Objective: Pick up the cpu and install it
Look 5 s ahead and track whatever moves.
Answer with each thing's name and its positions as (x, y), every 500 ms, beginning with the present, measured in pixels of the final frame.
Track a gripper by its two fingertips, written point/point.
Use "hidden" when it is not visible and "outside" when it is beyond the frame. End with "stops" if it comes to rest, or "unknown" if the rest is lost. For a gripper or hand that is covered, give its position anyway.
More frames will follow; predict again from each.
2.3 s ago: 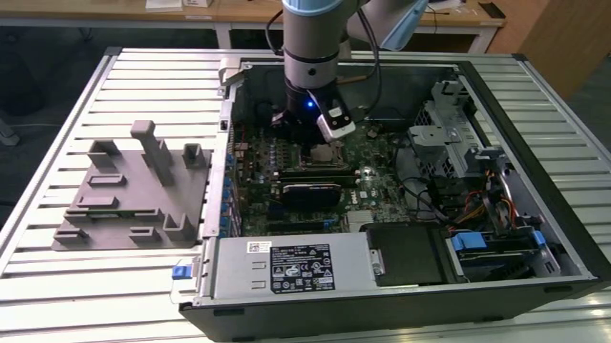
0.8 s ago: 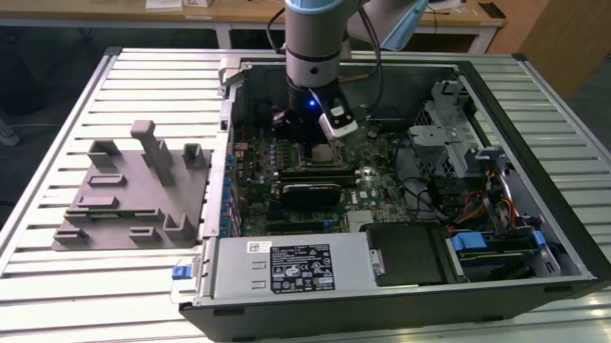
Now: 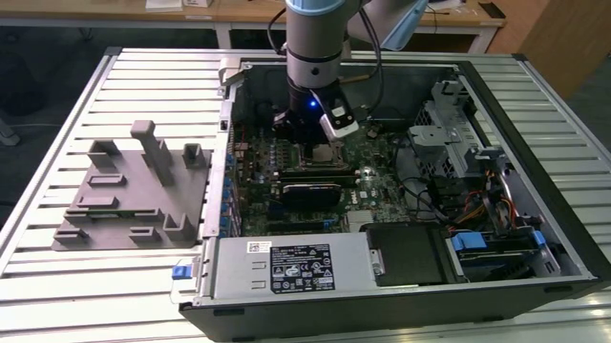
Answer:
gripper: (307, 158)/(307, 158) (307, 158)/(307, 158) (308, 158)/(307, 158) (308, 156)/(308, 156) (308, 153)/(308, 153) (309, 153)/(308, 153) (320, 153)/(320, 153) (321, 152)/(321, 152) (322, 149)/(321, 149) stops

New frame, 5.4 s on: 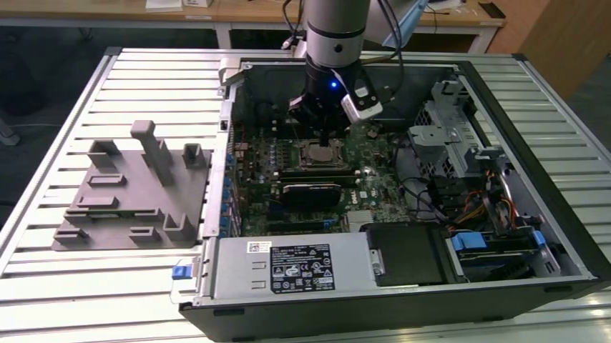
gripper: (322, 146)/(322, 146) (322, 146)/(322, 146) (323, 143)/(322, 143) (323, 141)/(323, 141) (323, 141)/(323, 141) (319, 141)/(319, 141) (312, 141)/(312, 141) (304, 141)/(304, 141) (295, 141)/(295, 141) (289, 140)/(289, 140) (285, 136)/(285, 136)

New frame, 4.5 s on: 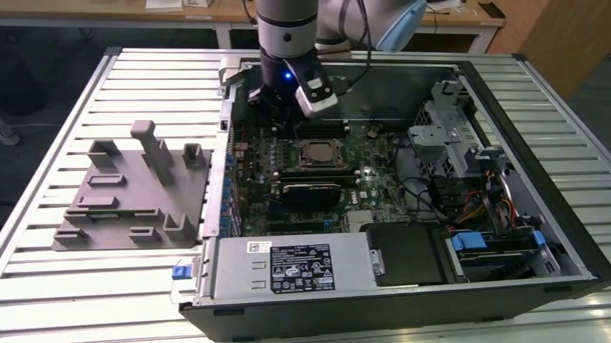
metal CPU socket locking lever: (289, 133) (289, 133) (289, 133) (290, 133) (293, 131) (297, 131) (308, 132) (316, 133) stops
gripper: (289, 140)/(289, 140) (285, 136)/(285, 136) (282, 131)/(281, 131) (281, 123)/(280, 123) (281, 120)/(281, 120) (287, 120)/(287, 120) (297, 120)/(297, 120) (306, 120)/(306, 120) (308, 120)/(308, 120) (309, 120)/(309, 120) (313, 122)/(313, 122)

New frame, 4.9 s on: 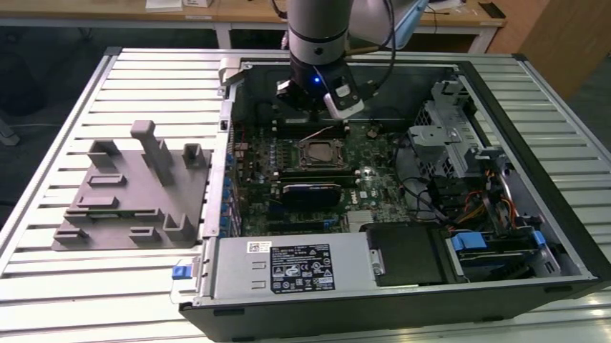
gripper: (313, 122)/(312, 122) (315, 124)/(315, 124) (316, 127)/(316, 127) (318, 130)/(317, 130) (320, 132)/(320, 132) (321, 134)/(321, 134) stops

